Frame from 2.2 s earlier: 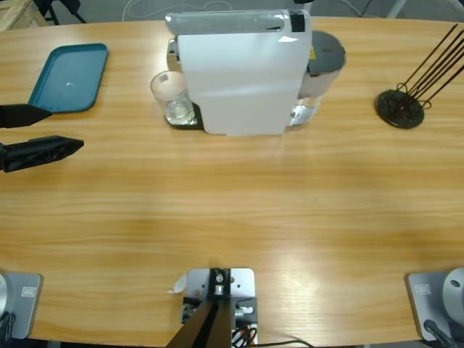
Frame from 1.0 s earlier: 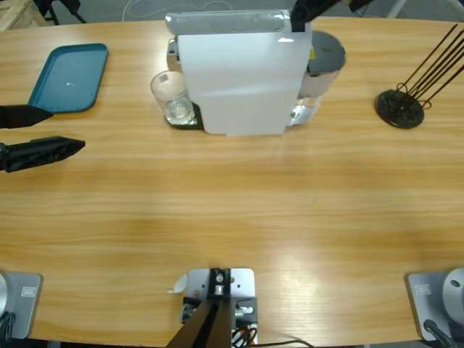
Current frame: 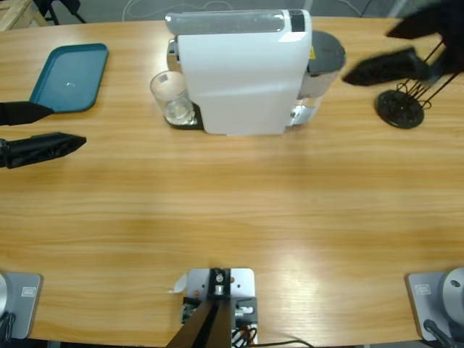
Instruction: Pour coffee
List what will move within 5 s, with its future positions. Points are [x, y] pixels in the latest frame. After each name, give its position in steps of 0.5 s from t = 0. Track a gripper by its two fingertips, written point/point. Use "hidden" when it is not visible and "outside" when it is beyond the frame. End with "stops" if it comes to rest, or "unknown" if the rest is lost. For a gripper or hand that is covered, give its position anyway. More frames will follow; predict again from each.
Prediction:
robot's left gripper: [26, 106]/[53, 137] [31, 104]/[58, 135] [36, 105]/[63, 136] [45, 110]/[71, 156] [47, 110]/[72, 158] [44, 108]/[71, 155] [44, 106]/[71, 153] [42, 103]/[71, 147] [44, 106]/[72, 147] [51, 108]/[77, 154] [57, 108]/[84, 153]
robot's right gripper: [368, 75]/[409, 35] [422, 146]/[462, 97] [440, 161]/outside [433, 159]/outside [426, 161]/outside stops

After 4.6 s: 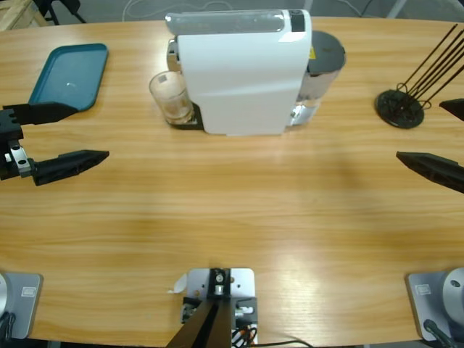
clear glass cup: [173, 98] [173, 98] [173, 98] [173, 98] [173, 98] [173, 98] [173, 98] [173, 98] [170, 99] [123, 91] [44, 68]
robot's left gripper: [52, 106]/[78, 152] [58, 108]/[85, 153] [61, 109]/[87, 153] [94, 96]/[122, 135] [113, 86]/[144, 116] [126, 75]/[157, 101] [143, 77]/[171, 102] [153, 75]/[179, 97] [167, 83]/[174, 89] [122, 85]/[130, 91] [14, 49]/[26, 50]
robot's right gripper: [424, 160]/[463, 112] [424, 160]/[463, 112] [424, 160]/[463, 112] [419, 159]/[458, 112] [419, 159]/[458, 112] [418, 159]/[457, 112] [414, 159]/[453, 112] stops

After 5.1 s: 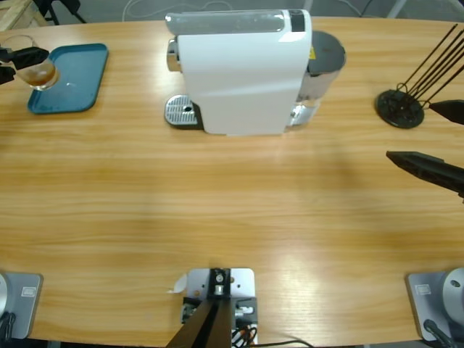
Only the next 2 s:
clear glass cup: [30, 63] [48, 74] [52, 76] [55, 78] [55, 78]
robot's left gripper: [10, 49]/[22, 49] [30, 63]/[45, 63] [33, 72]/[67, 73] outside/[1, 25] outside/[25, 109]

